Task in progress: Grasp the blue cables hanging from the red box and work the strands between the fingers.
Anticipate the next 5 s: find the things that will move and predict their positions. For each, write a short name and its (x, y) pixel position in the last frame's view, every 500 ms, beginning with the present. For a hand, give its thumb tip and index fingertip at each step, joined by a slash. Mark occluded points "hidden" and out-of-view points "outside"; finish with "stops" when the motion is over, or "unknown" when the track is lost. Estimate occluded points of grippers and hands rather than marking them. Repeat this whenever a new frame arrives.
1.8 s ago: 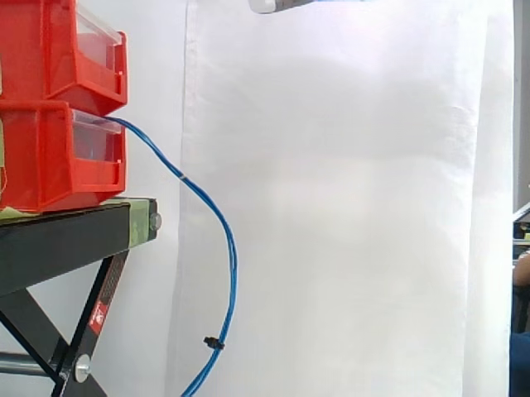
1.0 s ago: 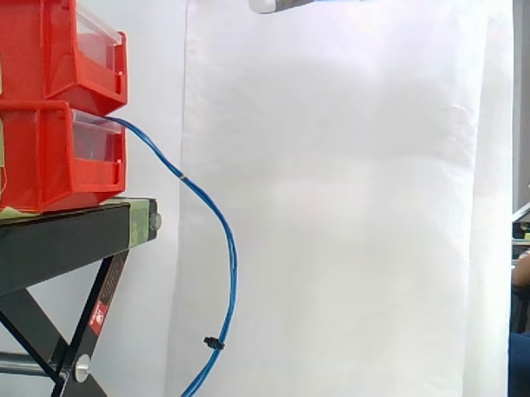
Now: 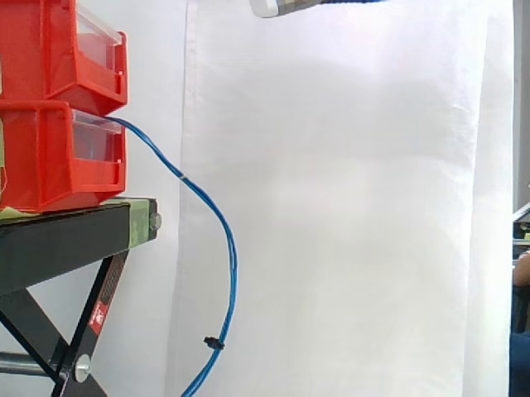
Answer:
five-fingered robot hand: outside outside outside (302, 0)/(222, 50) (325, 0)/(246, 109) (348, 7)/(265, 145) (361, 19)/(278, 151) (368, 40)/(286, 161) (353, 88)/(274, 198) (330, 105)/(252, 209) (307, 114)/(230, 215)

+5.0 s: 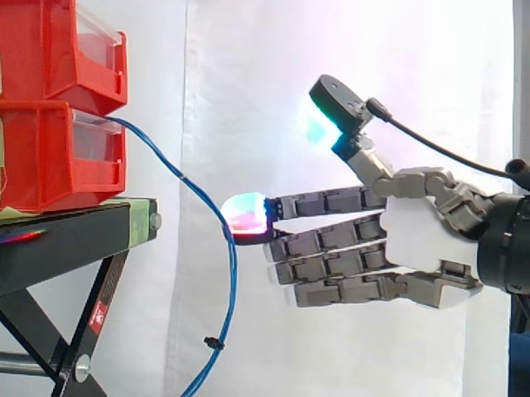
five-fingered robot hand: (307, 114)/(230, 215) (291, 100)/(217, 203) (273, 104)/(202, 208) (238, 158)/(169, 257) (212, 190)/(144, 287) (193, 164)/(117, 265) (187, 158)/(108, 261) (186, 157)/(106, 262) (184, 156)/(104, 263) (191, 154)/(111, 263) (201, 152)/(120, 262)

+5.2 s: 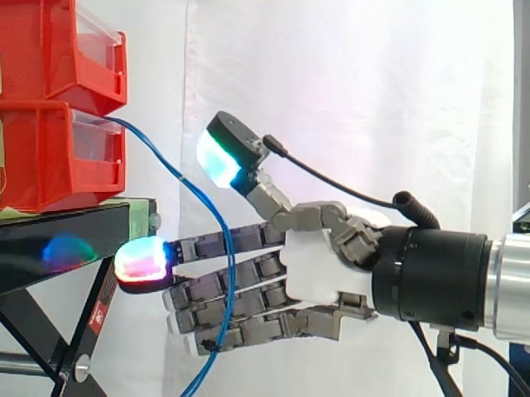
blue cable bundle: (226, 236) (225, 236) (231, 233) (237, 231) (256, 220) (256, 219) (256, 219) (282, 194) (294, 180) (294, 186) (294, 198)
five-fingered robot hand: (205, 151)/(124, 262) (203, 134)/(128, 246) (200, 135)/(128, 245) (194, 141)/(127, 255) (190, 142)/(123, 256) (190, 142)/(122, 259) (191, 141)/(121, 261) (239, 103)/(166, 223) (251, 71)/(180, 192) (241, 83)/(181, 203) (242, 117)/(191, 235)

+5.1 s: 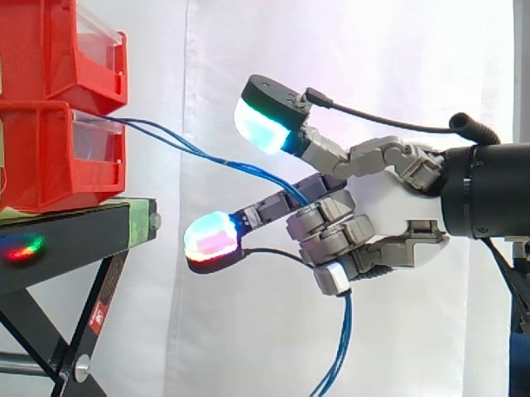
blue cable bundle: (294, 200) (294, 200) (294, 200) (294, 200) (294, 200) (298, 192) (302, 184) (310, 176) (320, 170) (330, 163) (334, 155)
five-fingered robot hand: (243, 123)/(194, 241) (243, 124)/(194, 241) (243, 124)/(194, 241) (243, 124)/(195, 241) (243, 125)/(195, 241) (230, 98)/(185, 208) (217, 70)/(175, 174) (210, 56)/(174, 156) (207, 51)/(177, 148) (206, 50)/(182, 140) (211, 64)/(192, 131)

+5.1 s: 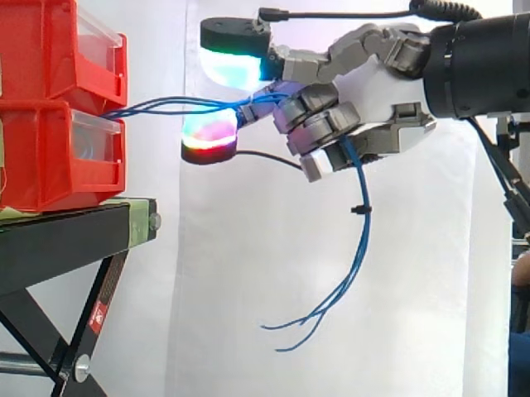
blue cable bundle: (335, 153) (342, 146) (340, 122) (338, 109) (334, 97) (323, 122) (309, 155) (313, 155) (315, 150) stops
five-fingered robot hand: (212, 67)/(194, 129) (218, 65)/(208, 112) (205, 51)/(201, 85) (202, 49)/(199, 76) (196, 48)/(196, 71) (188, 86)/(190, 104) (174, 125)/(177, 138) (170, 117)/(174, 132) (170, 113)/(164, 130) stops

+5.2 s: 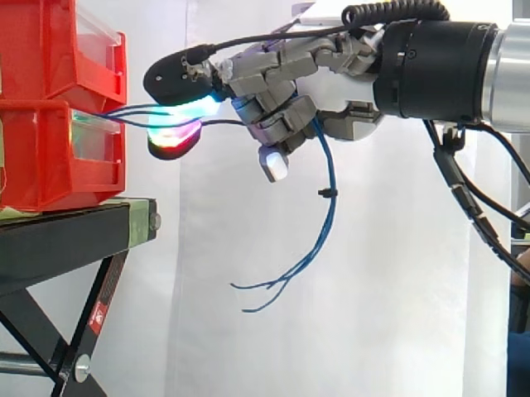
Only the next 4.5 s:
blue cable bundle: (311, 150) (314, 144) (317, 138) (322, 140) (329, 151) (334, 153) (335, 152) (337, 153) (337, 155) (336, 157)
five-fingered robot hand: (171, 110)/(164, 127) (173, 96)/(160, 118) (175, 83)/(156, 109) (180, 84)/(157, 112) (187, 102)/(164, 129) (190, 109)/(165, 134) (193, 114)/(167, 136) (193, 115)/(168, 136) (193, 114)/(167, 136) (196, 113)/(176, 132)

